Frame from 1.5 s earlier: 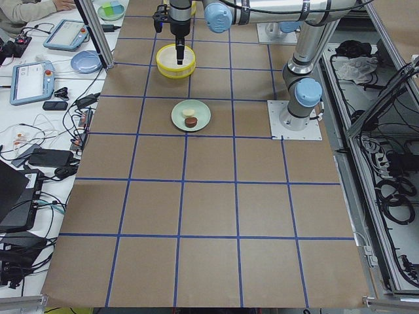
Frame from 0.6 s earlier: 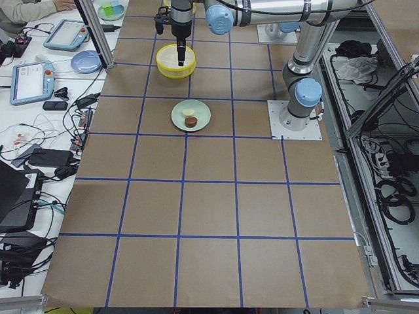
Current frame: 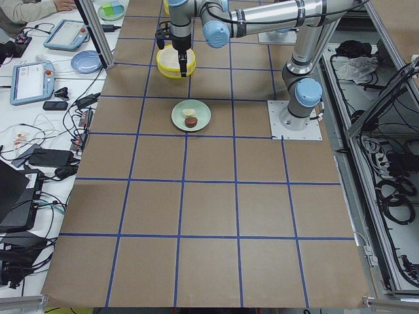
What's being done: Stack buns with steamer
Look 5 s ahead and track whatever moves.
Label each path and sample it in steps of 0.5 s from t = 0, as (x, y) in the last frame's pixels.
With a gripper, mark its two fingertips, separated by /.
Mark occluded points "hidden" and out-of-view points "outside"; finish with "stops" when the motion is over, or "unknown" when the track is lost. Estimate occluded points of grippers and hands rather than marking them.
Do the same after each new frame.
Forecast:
white bun: (189, 113) (189, 113) (189, 113) (189, 113) (185, 111) (177, 89) (168, 63) (170, 62) (173, 64) stops
robot's left gripper: (183, 79)/(182, 65) (183, 95)/(183, 82) (182, 112)/(183, 99) (186, 119)/(187, 107) (185, 115)/(185, 112) (166, 91)/(166, 90) (163, 64)/(163, 63) (172, 62)/(172, 61) (175, 66)/(173, 59) (173, 65)/(169, 50) (166, 66)/(165, 51)

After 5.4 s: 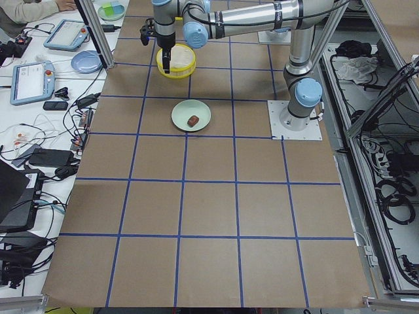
brown bun: (192, 120) (192, 120) (192, 120) (192, 120) (191, 119) (189, 118) (185, 114) (178, 105) (171, 97) (162, 63) (166, 57)
yellow steamer tier: (176, 9) (175, 22) (174, 36) (174, 49) (174, 51) stops
robot's left gripper: (168, 77)/(169, 63) (180, 103)/(178, 89) (191, 115)/(187, 102) (193, 122)/(189, 109) (191, 125)/(186, 112) (190, 124)/(187, 117) (183, 119)/(182, 118) (177, 115)/(176, 114) (168, 100)/(168, 99) (158, 66)/(157, 65) (166, 50)/(165, 49)
robot's right gripper: outside (185, 24)/(186, 23) (181, 37)/(182, 36) (182, 40)/(183, 39) (182, 40)/(183, 40) (183, 41)/(183, 40) (183, 42)/(184, 42) (183, 42)/(184, 41) (180, 34)/(184, 29) (189, 8)/(191, 0) outside

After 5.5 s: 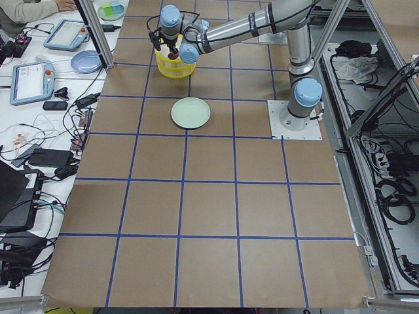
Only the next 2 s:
robot's left gripper: (171, 51)/(169, 46) (168, 54)/(161, 39) (163, 68)/(161, 52) (180, 66)/(179, 52) (191, 57)/(190, 43)

